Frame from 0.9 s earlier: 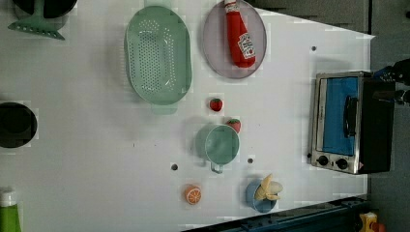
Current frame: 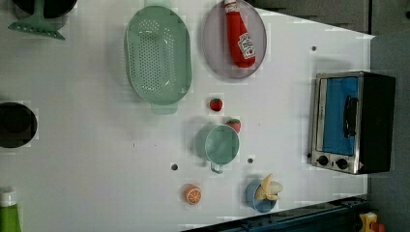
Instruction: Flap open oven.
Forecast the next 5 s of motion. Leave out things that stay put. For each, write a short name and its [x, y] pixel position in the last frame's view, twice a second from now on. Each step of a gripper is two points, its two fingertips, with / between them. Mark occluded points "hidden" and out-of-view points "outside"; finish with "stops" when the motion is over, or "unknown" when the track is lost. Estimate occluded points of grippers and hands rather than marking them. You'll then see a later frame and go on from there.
blue oven door with black handle: [340, 116] [340, 116] [340, 116] [340, 116] [340, 116] [340, 116] [339, 116] [337, 116] [334, 116] [317, 114] [306, 113]
robot gripper: outside [393, 154]/[394, 161] [396, 146]/[396, 151] [401, 129]/[400, 133] [381, 123]/[381, 127] [356, 120]/[356, 124] [350, 119]/[350, 123] [344, 118]/[344, 121] [335, 116]/[335, 120] [306, 116]/[306, 120] [294, 113]/[294, 117]

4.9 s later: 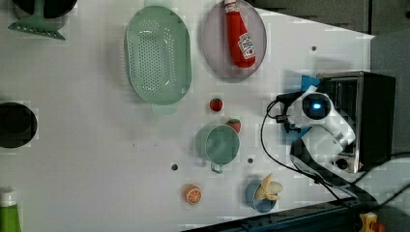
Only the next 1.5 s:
robot gripper: [288, 115]/[288, 119] [314, 106]/[314, 111] [339, 96]/[340, 103] outside

